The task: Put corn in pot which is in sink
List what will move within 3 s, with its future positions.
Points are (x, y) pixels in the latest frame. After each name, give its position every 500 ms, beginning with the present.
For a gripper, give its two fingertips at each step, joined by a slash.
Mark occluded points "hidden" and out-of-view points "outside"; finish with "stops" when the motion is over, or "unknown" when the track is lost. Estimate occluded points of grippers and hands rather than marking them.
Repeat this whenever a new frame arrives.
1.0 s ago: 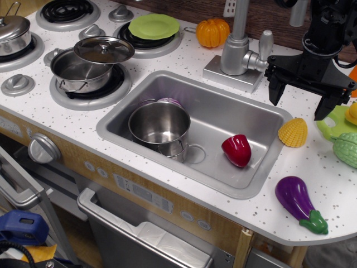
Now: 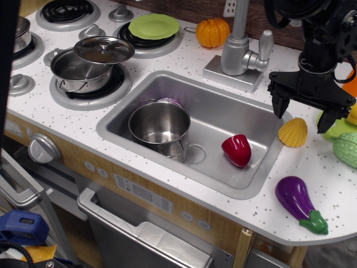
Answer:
yellow toy corn: (293, 133) (292, 133) (294, 133) (285, 132) (265, 129) (227, 121) (189, 114)
black robot gripper: (278, 118)/(320, 133) (271, 124)/(312, 137) (280, 131)/(310, 138) (271, 128)/(301, 139) (252, 123)/(280, 137) (216, 117)/(240, 130) (180, 110)/(201, 122)

